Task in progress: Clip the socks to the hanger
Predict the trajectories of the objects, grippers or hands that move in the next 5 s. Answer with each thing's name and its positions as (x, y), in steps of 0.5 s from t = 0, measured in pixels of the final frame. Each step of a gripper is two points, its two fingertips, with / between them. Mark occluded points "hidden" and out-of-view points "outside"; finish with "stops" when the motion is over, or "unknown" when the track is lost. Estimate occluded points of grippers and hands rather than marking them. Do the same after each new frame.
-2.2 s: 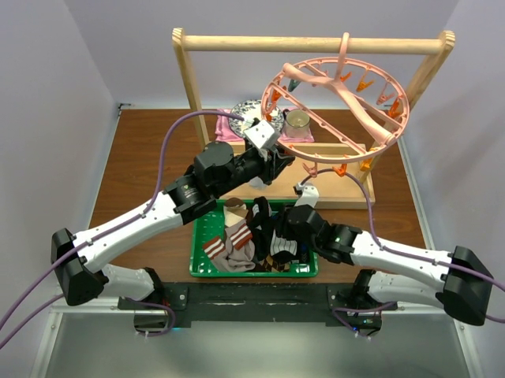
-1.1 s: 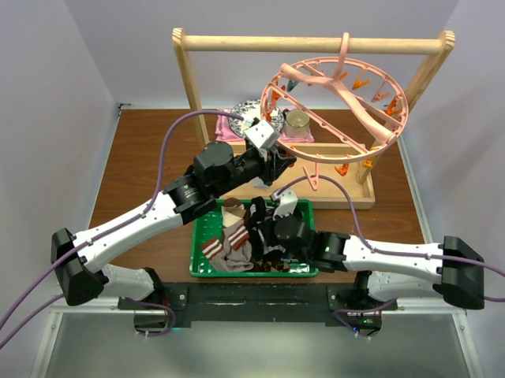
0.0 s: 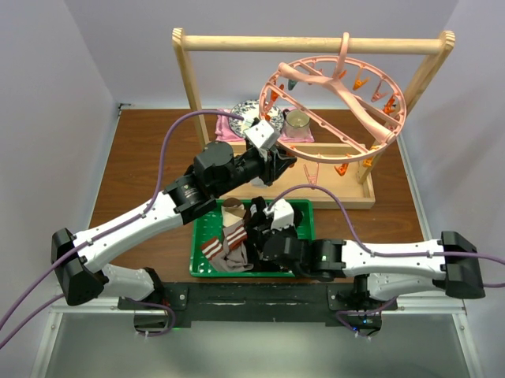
black and white striped sock: (271, 235) (272, 235) (272, 235) (273, 238) (278, 235) (286, 228) (284, 219) (282, 211) (283, 209) stops
robot's right gripper: (261, 237)/(275, 231) (262, 224)/(276, 222) (263, 226)/(274, 224) (272, 222)/(272, 222) (294, 221)/(294, 221) (290, 208)/(290, 208) (290, 195)/(290, 195) (288, 185)/(288, 185) (293, 177)/(293, 177) stops

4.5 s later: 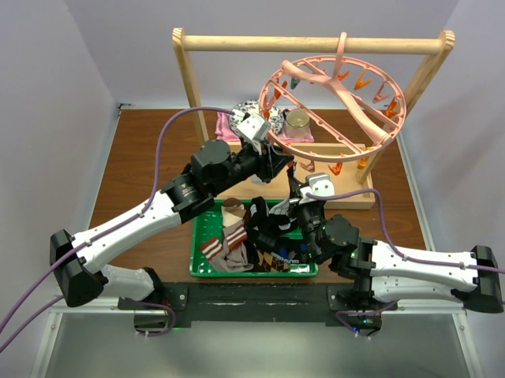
white sock with black cuff stripes: (258, 158) (258, 158) (258, 157) (258, 157) (258, 157) (260, 156) (260, 160) (261, 151) (260, 148) stops
robot's left gripper: (288, 152)/(293, 156) (288, 152)/(293, 156) (288, 152)/(293, 155) (288, 152)/(293, 156) (288, 152)/(293, 156) (287, 152)/(294, 157) (283, 149)/(299, 162) (282, 149)/(286, 152) stops
robot's right gripper: (291, 177)/(291, 177) (289, 178)/(289, 178) (289, 178)/(289, 178) (288, 177)/(288, 177) (288, 175)/(288, 175) (287, 174)/(287, 174) (281, 175)/(281, 175) (273, 175)/(295, 169) (306, 177)/(327, 174) (302, 194)/(321, 194) (290, 195)/(312, 198)

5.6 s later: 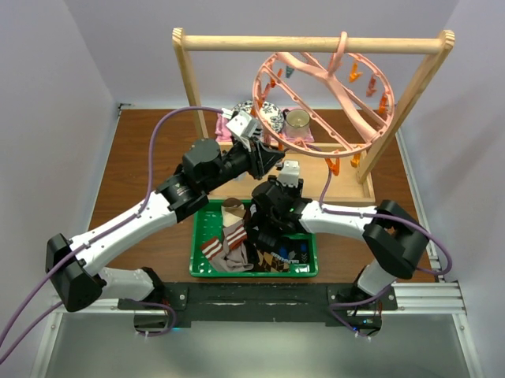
black and white striped sock: (286, 210) (286, 210) (286, 210) (286, 218) (278, 229) (280, 237) (284, 243) (282, 238) (281, 222) (278, 213) (281, 208)
white sock with black cuff stripes: (251, 150) (253, 147) (248, 153) (255, 148) (260, 156) (259, 150) (260, 148) (269, 150) (268, 154) (263, 152) (264, 154)
robot's right gripper: (278, 189)/(293, 191) (278, 193)/(295, 195) (283, 196)/(290, 197) (291, 204)/(291, 204) (279, 217)/(279, 217) (274, 226)/(292, 218) (265, 222)/(280, 212) (268, 214)/(269, 213) (277, 199)/(277, 199) (275, 187)/(275, 187) (286, 180)/(286, 180)

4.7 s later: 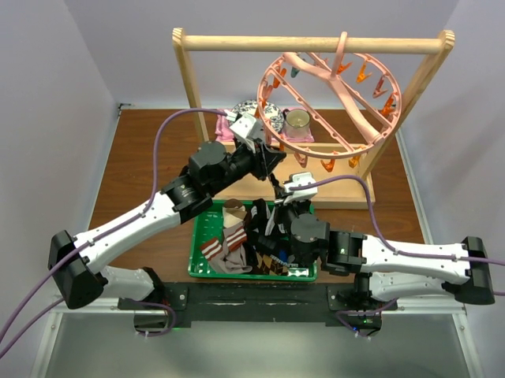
black and white striped sock: (276, 211) (283, 207) (284, 207) (284, 207) (282, 208) (280, 208) (280, 207) (279, 206) (285, 208) (292, 209) (298, 206)
white sock with black cuff stripes: (260, 150) (266, 154) (263, 156) (261, 157) (261, 157) (261, 157) (260, 156) (260, 155) (256, 156) stops
robot's left gripper: (280, 150)/(284, 153) (281, 152)/(286, 155) (285, 156)/(290, 159) (288, 158)/(292, 162) (289, 157)/(293, 161) (289, 157)/(293, 160) (280, 149)/(284, 152) (285, 155)/(289, 159) (283, 154)/(287, 157) (276, 156)/(280, 160) (276, 156)/(284, 168)
robot's right gripper: (278, 185)/(278, 185) (287, 177)/(287, 177) (289, 174)/(289, 174) (290, 171)/(290, 171) (284, 172)/(284, 172) (286, 171)/(286, 171) (298, 174)/(298, 174) (284, 171)/(284, 171) (303, 176)/(303, 176) (299, 183)/(299, 183) (303, 181)/(303, 181)

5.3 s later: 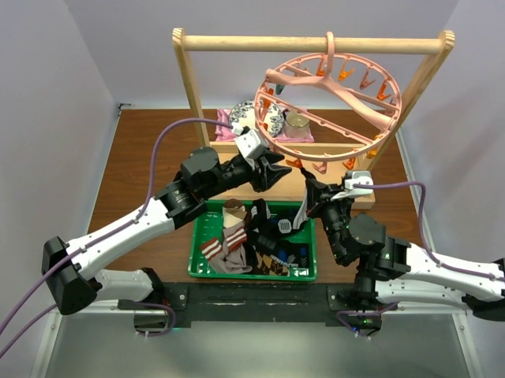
black and white striped sock: (302, 205) (301, 203) (298, 203) (293, 201) (286, 200) (283, 200) (282, 200) (281, 200) (279, 200) (282, 199) (284, 199)
white sock with black cuff stripes: (256, 158) (264, 158) (264, 154) (263, 152) (262, 153) (261, 152) (260, 150) (259, 148) (259, 147) (252, 148) (257, 151)
robot's left gripper: (284, 157)/(291, 168) (286, 158)/(289, 161) (280, 152)/(286, 160) (272, 148)/(280, 157) (262, 147)/(276, 157) (268, 145)/(281, 152) (271, 142)/(284, 149) (250, 134)/(274, 145) (243, 138)/(267, 148) (237, 152)/(254, 166) (241, 161)/(250, 181)
robot's right gripper: (309, 178)/(309, 178) (311, 177)/(311, 177) (309, 176)/(309, 176) (296, 172)/(296, 172) (289, 168)/(289, 168) (287, 168)/(287, 168) (285, 169)/(285, 169) (285, 169)/(285, 169) (281, 170)/(281, 170) (284, 169)/(284, 169) (289, 169)/(289, 169)

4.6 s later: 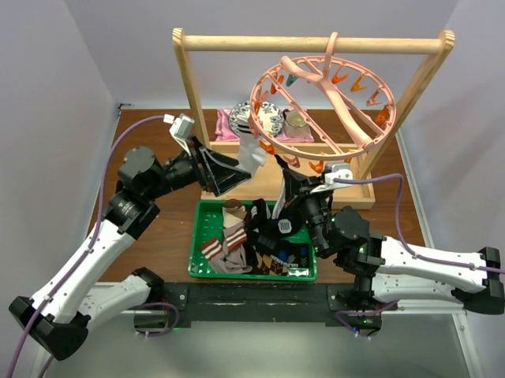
black and white striped sock: (282, 198) (285, 199) (282, 200) (279, 201) (284, 201) (292, 203) (289, 201) (285, 199) (282, 199) stops
white sock with black cuff stripes: (250, 149) (259, 152) (260, 155) (260, 156) (260, 158) (261, 158) (259, 153) stops
robot's left gripper: (238, 162)/(250, 174) (226, 153)/(243, 175) (224, 159)/(253, 180) (233, 137)/(258, 148) (244, 143)/(270, 152) (248, 147)/(268, 155) (254, 152)/(270, 159) (255, 155)/(271, 162) (266, 150)/(284, 158) (266, 146)/(288, 154) (268, 146)/(288, 153)
robot's right gripper: (286, 169)/(286, 169) (289, 169)/(289, 169) (290, 170)/(290, 170) (281, 172)/(281, 172) (293, 172)/(293, 172) (299, 177)/(299, 177) (293, 171)/(293, 171) (291, 169)/(291, 169) (287, 170)/(287, 170) (286, 170)/(286, 170) (282, 171)/(282, 171)

